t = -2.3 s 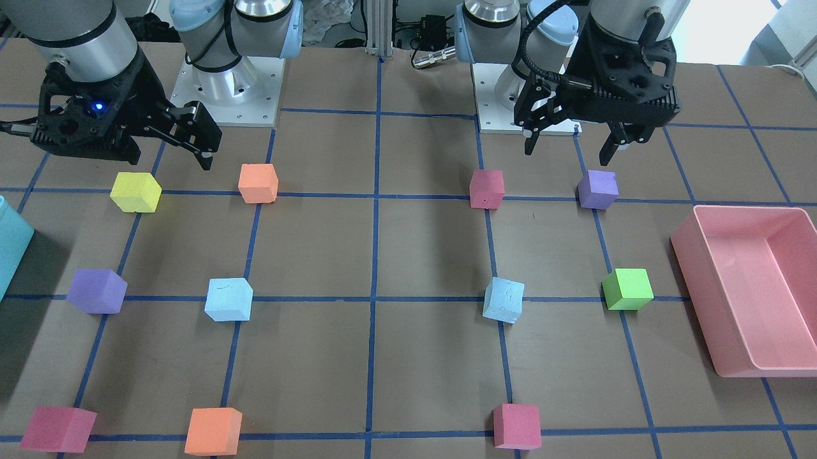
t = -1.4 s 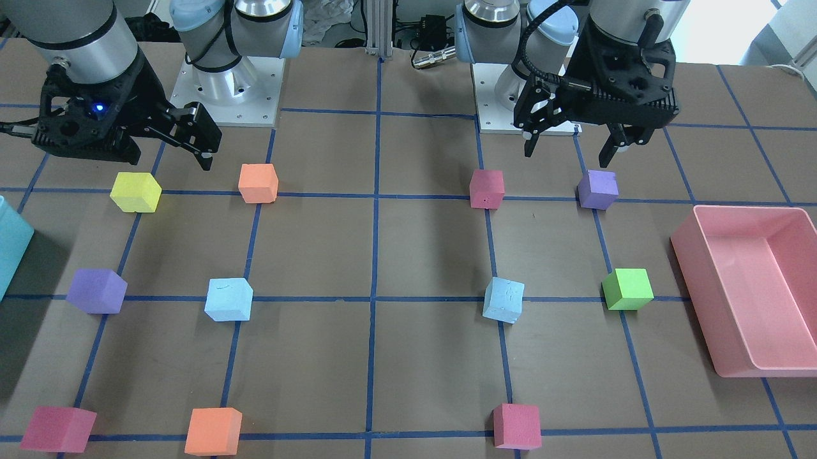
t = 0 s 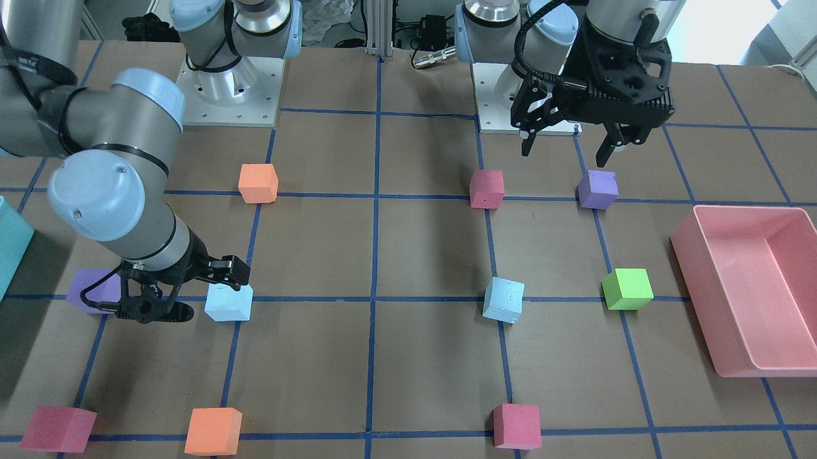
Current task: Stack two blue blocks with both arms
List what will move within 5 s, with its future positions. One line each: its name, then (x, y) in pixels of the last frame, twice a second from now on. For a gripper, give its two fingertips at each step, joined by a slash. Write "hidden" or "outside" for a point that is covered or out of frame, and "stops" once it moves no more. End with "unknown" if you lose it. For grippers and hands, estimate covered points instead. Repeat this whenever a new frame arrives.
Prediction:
light blue block: (229, 300) (229, 300) (228, 306) (227, 314) (279, 324) (339, 334) (368, 335) stops
robot's left gripper: (595, 162)/(528, 153) (598, 163)/(530, 154) (600, 163)/(532, 154) (599, 163)/(532, 154) (601, 163)/(533, 154) (600, 163)/(533, 154) (602, 166)/(535, 157) (584, 203)/(522, 194) (562, 260)/(507, 252) (541, 297)/(492, 290) (525, 302)/(481, 295)
robot's right gripper: (237, 285)/(184, 282) (250, 298)/(201, 295) (249, 299)/(208, 297) (240, 309)/(209, 308) (299, 331)/(267, 329) (366, 338)/(337, 334) (383, 332)/(355, 328) (387, 329)/(353, 325) (372, 330)/(321, 321) (277, 277)/(219, 266) (248, 221)/(188, 213)

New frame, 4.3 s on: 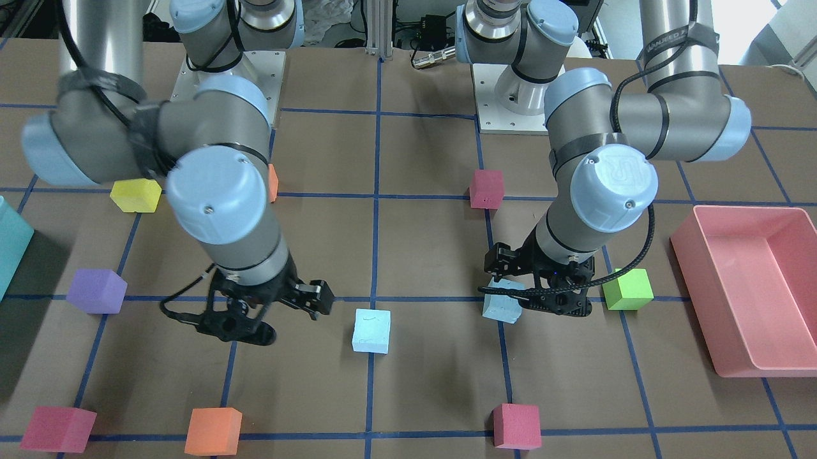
light blue block: (503, 300) (503, 302) (503, 305) (483, 308) (437, 314) (391, 319) (371, 319) stops
robot's left gripper: (551, 283)/(499, 276) (530, 303)/(485, 296) (518, 304)/(485, 299) (515, 314)/(486, 311) (459, 317)/(428, 317) (401, 318)/(371, 318) (388, 321)/(359, 321) (386, 319)/(357, 319) (388, 323)/(356, 322) (416, 329)/(361, 329) (478, 279)/(416, 275)
robot's right gripper: (316, 312)/(260, 301) (254, 236)/(195, 227) (244, 209)/(182, 203) (237, 196)/(173, 191) (232, 181)/(167, 179) (218, 172)/(153, 171) stops

